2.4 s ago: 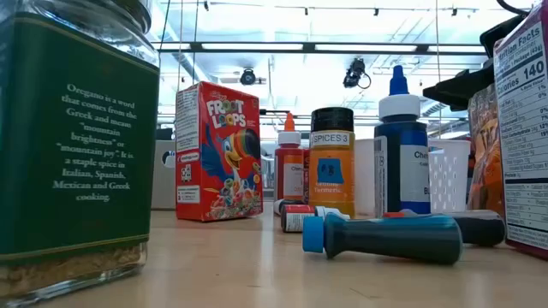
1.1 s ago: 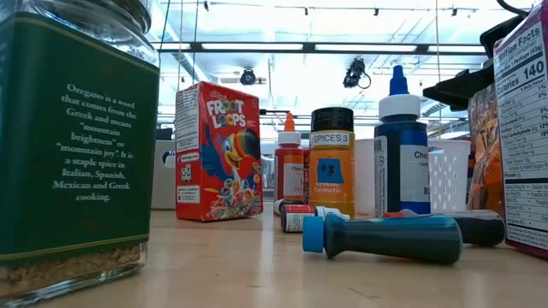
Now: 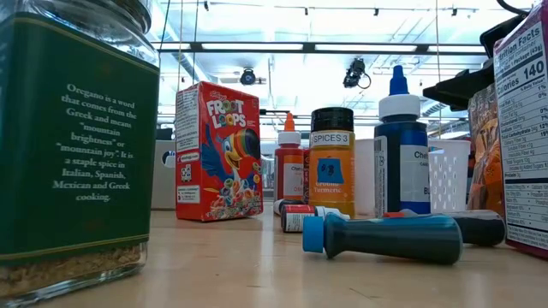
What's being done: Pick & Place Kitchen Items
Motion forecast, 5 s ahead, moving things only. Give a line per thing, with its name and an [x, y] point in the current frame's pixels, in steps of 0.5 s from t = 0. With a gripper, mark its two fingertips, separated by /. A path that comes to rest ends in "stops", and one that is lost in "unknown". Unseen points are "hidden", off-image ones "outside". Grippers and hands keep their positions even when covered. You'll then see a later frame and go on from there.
robot's left gripper: [130, 99]/[138, 100] [130, 99]/[138, 100] [130, 98]/[138, 100] [147, 94]/[152, 91] [154, 70]/[150, 57] outside outside outside outside outside outside
robot's right gripper: [436, 88]/[423, 93] [436, 88]/[423, 93] [436, 88]/[423, 93] [436, 88]/[423, 93] [436, 88]/[423, 93] [436, 88]/[423, 93] [423, 49]/[418, 57] outside outside/[439, 14] [533, 14]/[466, 37] [530, 49]/[466, 66]

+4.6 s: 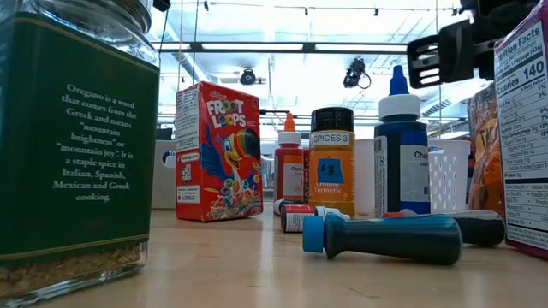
orange taco seasoning packet: [497, 152] [495, 152] [484, 153] [473, 154] [469, 154] [469, 154] [434, 120] [352, 73] [319, 79] hidden hidden
robot's right gripper: [535, 10]/[465, 34] [530, 39]/[470, 57] [523, 53]/[473, 64] [448, 45]/[418, 47] [474, 111]/[445, 111] [465, 129]/[437, 126] [439, 95]/[438, 95] [344, 38]/[344, 38] [322, 109]/[322, 109] [336, 143]/[336, 142] [339, 147]/[340, 143]

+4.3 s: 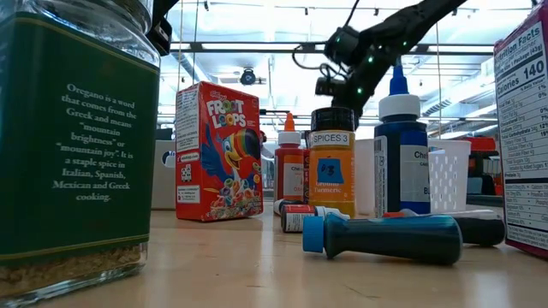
turmeric jar with black lid: [332, 165] [332, 165] [332, 165] [332, 165] [332, 165] [332, 165] [330, 166] [329, 151] [324, 99] [315, 114] [309, 123]
robot's left gripper: outside outside outside outside outside outside outside outside outside [199, 1]/outside outside
robot's right gripper: [326, 142]/[326, 141] [340, 146]/[340, 144] [344, 142]/[345, 135] [344, 106]/[344, 103] [339, 49]/[327, 66] [327, 108]/[316, 117] [328, 122]/[318, 129] [328, 135]/[321, 140] [324, 42]/[321, 53] [313, 60]/[319, 64] [300, 137]/[308, 138]

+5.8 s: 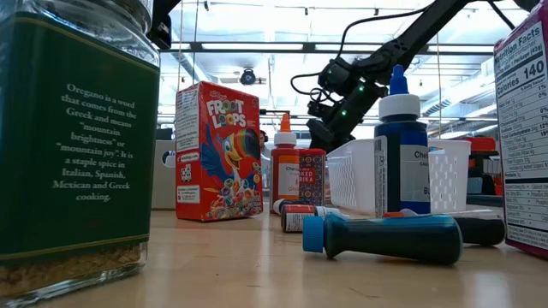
robot's left gripper: outside outside outside outside [155, 78]/[149, 67] [125, 123]/[120, 118] [132, 120]/[129, 113] [134, 124]/[133, 114] [123, 144]/[118, 138] [126, 158]/[120, 157] [145, 122]/[145, 118]
robot's right gripper: [305, 164]/[314, 164] [307, 147]/[317, 148] [324, 92]/[327, 105] [334, 33]/[327, 63] [321, 17]/[314, 48] outside/[301, 28] outside/[300, 27] outside/[300, 27] outside/[300, 26] [312, 6]/[306, 38] [337, 61]/[334, 82]

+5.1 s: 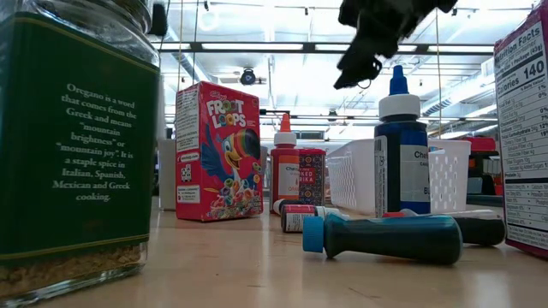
clear spice shaker: [147, 104] [246, 39] [265, 134] [266, 154] [267, 173] stops
robot's left gripper: [152, 103]/[156, 98] [251, 47]/[262, 35] [264, 128]/[278, 129] [264, 160]/[276, 164] [267, 156]/[279, 163] [269, 103]/[280, 116] [239, 36]/[235, 12] [219, 39]/[202, 10] stops
robot's right gripper: [340, 73]/[336, 91] [340, 99]/[337, 109] [340, 107]/[340, 111] [338, 106]/[341, 111] [338, 106]/[341, 111] [332, 101]/[337, 107] [331, 99]/[335, 105] [305, 66]/[314, 78] [302, 59]/[310, 74] [316, 78]/[307, 92] [313, 150]/[305, 149]

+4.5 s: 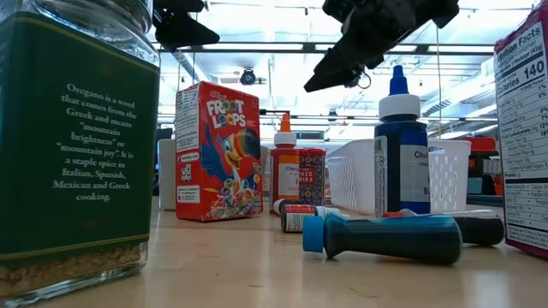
red smoked paprika tin: [309, 179] [308, 179] [307, 179] [306, 179] [299, 147] [292, 114] [297, 125] [297, 157] [291, 159] [284, 156] [281, 171]
white perforated basket: [398, 176] [398, 176] [399, 176] [399, 176] [415, 177] [432, 178] [435, 178] [435, 178] [437, 178] stops
robot's left gripper: [218, 39]/[202, 7] [218, 39]/[202, 7] [218, 39]/[202, 7] [218, 39]/[202, 7] [218, 39]/[202, 7] [219, 40]/[205, 10] [220, 44]/[211, 18] [220, 44]/[212, 20] stops
robot's right gripper: [316, 78]/[307, 92] [313, 150]/[305, 149] [297, 152]/[295, 143] [300, 162]/[297, 158] [301, 172]/[299, 170] [297, 118]/[301, 118] [293, 118]/[302, 118] [292, 153]/[305, 154] [289, 152]/[302, 151] [282, 146]/[292, 145] [261, 150]/[268, 149]

